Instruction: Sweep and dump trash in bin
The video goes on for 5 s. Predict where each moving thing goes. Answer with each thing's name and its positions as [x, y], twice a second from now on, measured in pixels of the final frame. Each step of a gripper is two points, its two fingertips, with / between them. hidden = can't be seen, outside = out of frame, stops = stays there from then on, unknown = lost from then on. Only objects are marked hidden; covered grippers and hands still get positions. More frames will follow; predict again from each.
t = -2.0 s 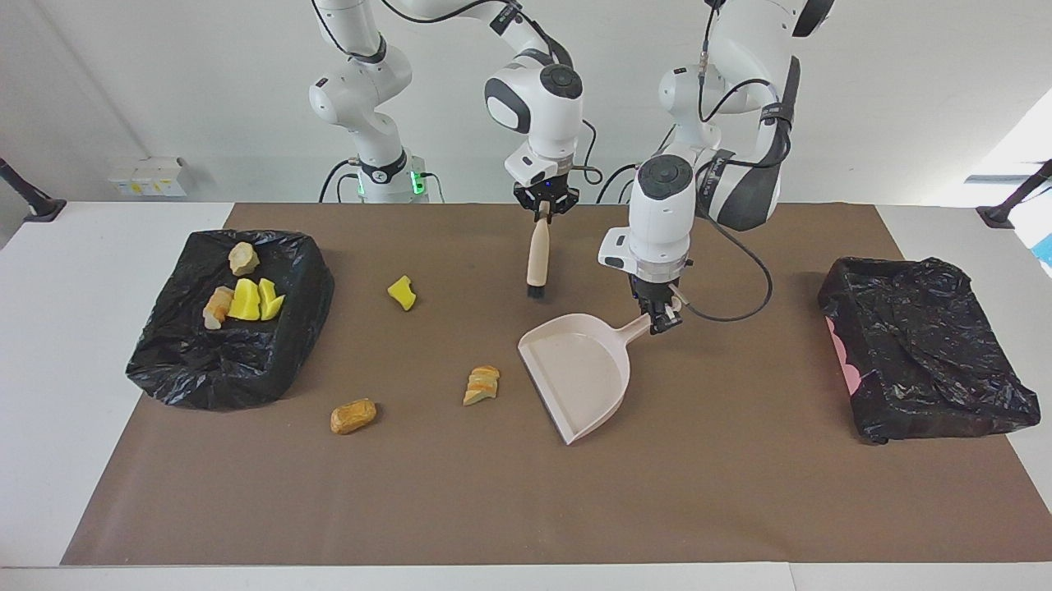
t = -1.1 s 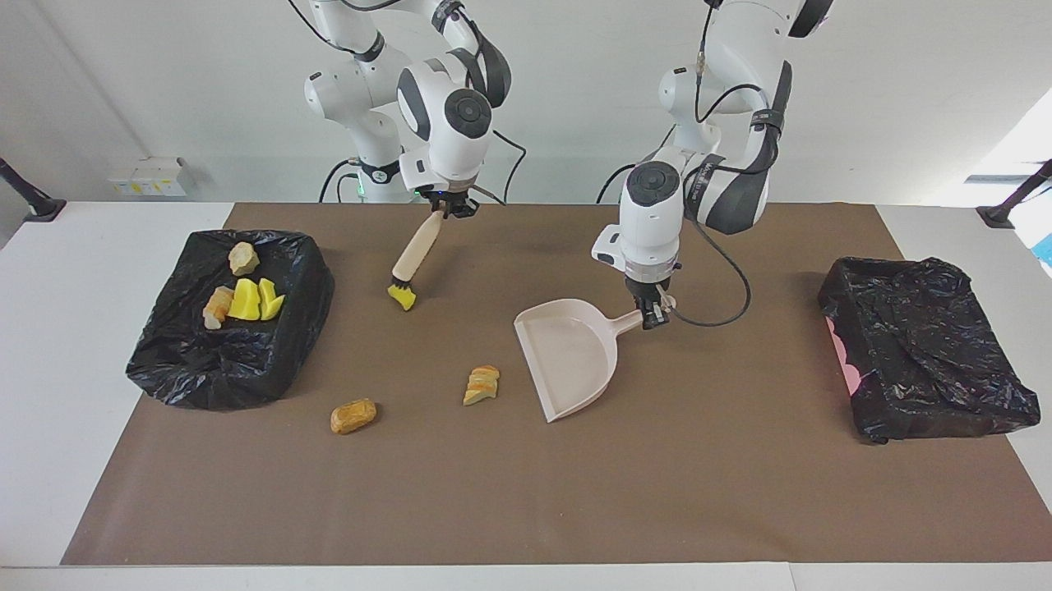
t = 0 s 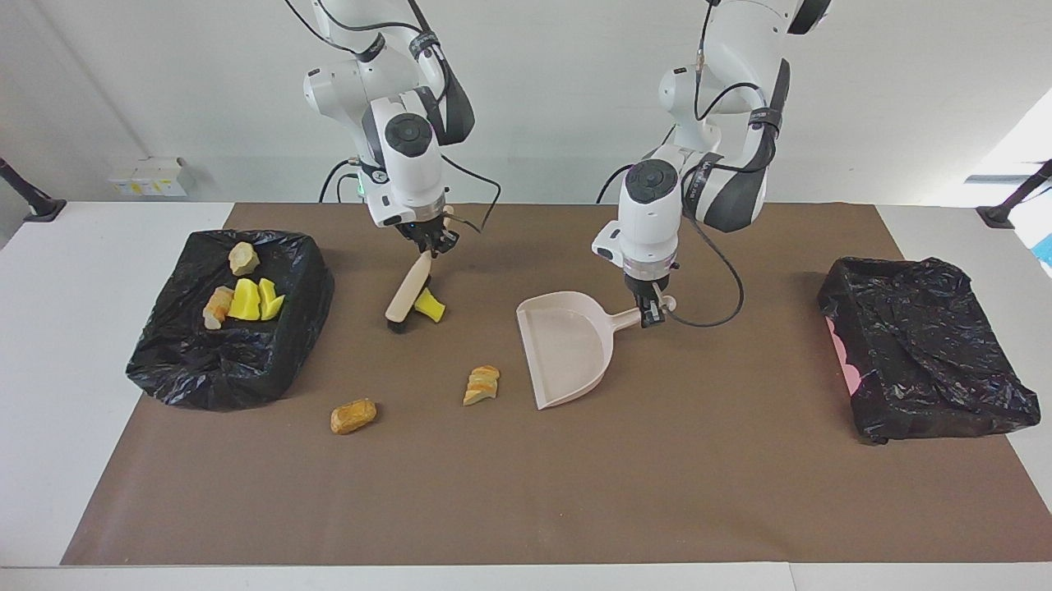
beige hand brush: [411, 286] [477, 314] [524, 318] [443, 347] [336, 377] [320, 400] [412, 390] [501, 361] [496, 345] [467, 326] [491, 292]
pale pink dustpan: [570, 345] [570, 343] [570, 343] [570, 352] [570, 353] [570, 353] [570, 353] [570, 353] [570, 353] [594, 350] [689, 332]
yellow sponge piece: [427, 305] [496, 331] [585, 350] [595, 357] [595, 358] [595, 358] [595, 358] [598, 358] [597, 354] [619, 349] [714, 332]
striped croissant piece: [482, 384] [482, 384] [482, 384] [482, 384] [482, 384] [482, 384] [489, 381] [534, 356] [559, 343] [586, 337] [676, 318]
golden brown bread roll: [353, 415] [353, 415] [353, 415] [353, 415] [353, 415] [357, 415] [445, 403] [538, 376] [580, 374] [606, 379] [703, 364]
robot's left gripper: [643, 314]/[647, 326] [643, 312]/[647, 325] [643, 312]/[648, 324] [641, 312]/[648, 323] [641, 312]/[648, 323] [640, 313]/[647, 324] [639, 313]/[647, 324] [639, 313]/[647, 324] [640, 314]/[647, 325] [653, 318]/[659, 330] [771, 301]/[779, 313]
robot's right gripper: [426, 251]/[436, 255] [479, 280]/[490, 282] [520, 278]/[531, 277] [440, 306]/[453, 306] [310, 335]/[324, 336] [313, 360]/[326, 360] [398, 354]/[411, 352] [478, 330]/[489, 325] [495, 309]/[505, 303] [437, 287]/[450, 282] [478, 256]/[490, 254]

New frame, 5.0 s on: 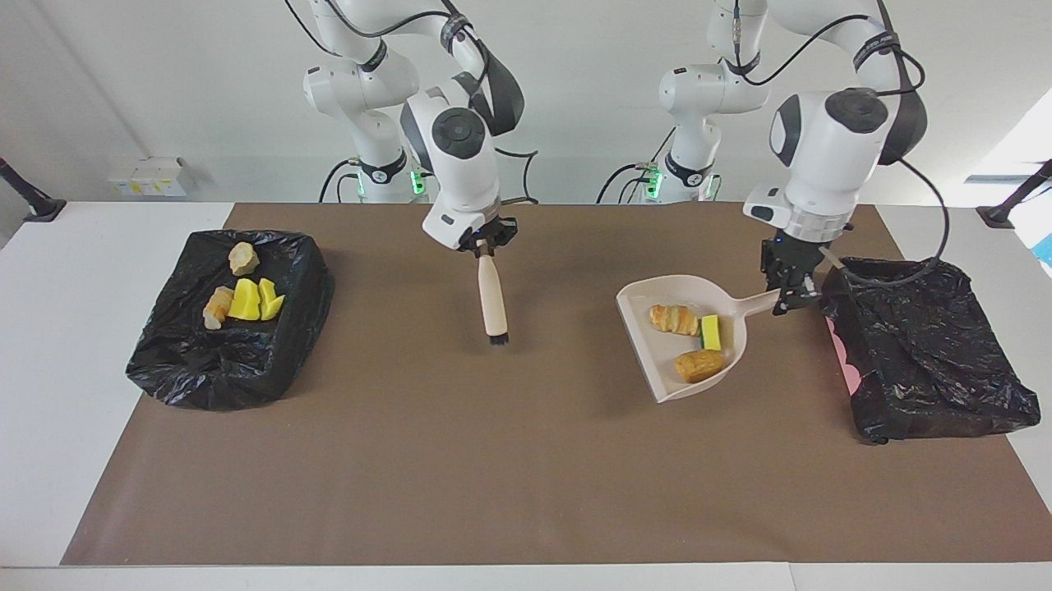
beige hand brush: [490, 292] [540, 274] [576, 260] stops
pale pink dustpan: [685, 333] [812, 305] [920, 285] [964, 283] [987, 285] [1001, 281] [1014, 284] [982, 293] [862, 328] [743, 363] [662, 394]
yellow sponge piece: [710, 333] [837, 304] [948, 280] [984, 275] [997, 277] [968, 296] [951, 310] stops
striped croissant piece: [672, 318] [793, 293] [899, 275] [935, 273] [948, 275] [927, 299] [916, 310] stops
golden brown bread roll: [699, 364] [836, 335] [957, 311] [983, 310] [968, 317] [950, 334] stops
robot's left gripper: [766, 302]/[775, 314] [892, 271]/[906, 282] [999, 236]/[1017, 246] outside outside outside outside outside [905, 255]/[922, 264] [771, 282]/[788, 288] [649, 324]/[665, 327]
robot's right gripper: [476, 257]/[488, 255] [540, 238]/[552, 237] [569, 233]/[579, 233] [565, 236]/[576, 236] [554, 239]/[587, 240] [531, 237]/[576, 239] [453, 233]/[505, 229] [333, 237]/[390, 235] [289, 239]/[345, 243] [230, 227]/[288, 233] [224, 211]/[281, 216]

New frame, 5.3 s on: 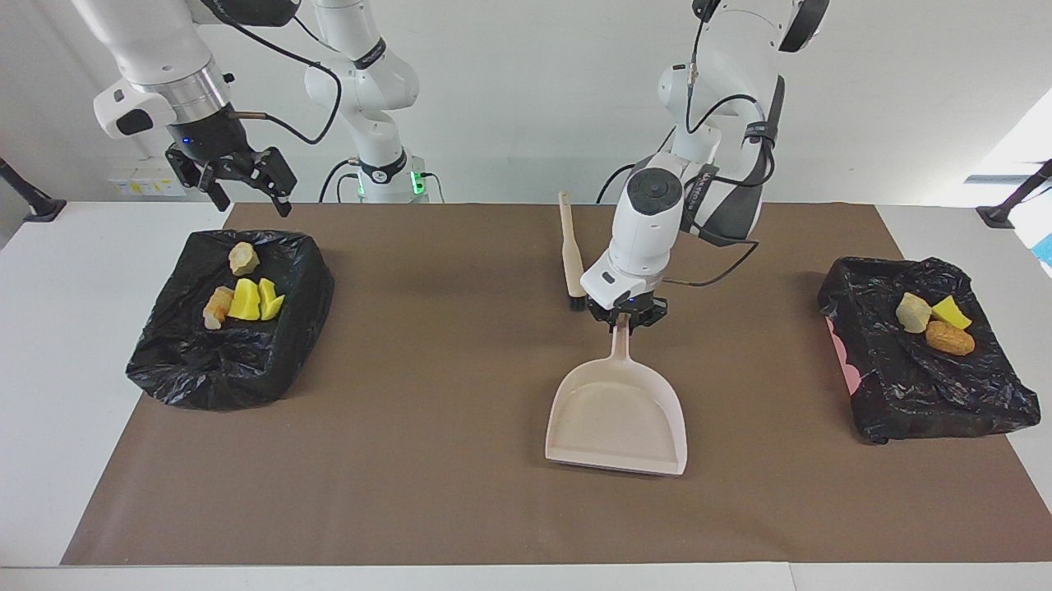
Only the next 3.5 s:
pale pink dustpan: [616, 412] [593, 415] stops
robot's left gripper: [611, 331]/[626, 332] [569, 340]/[584, 340] [567, 344]/[588, 343] [587, 339]/[636, 338] [668, 297]/[723, 300] [760, 236]/[819, 240] [794, 201]/[855, 206] [795, 198]/[857, 204]

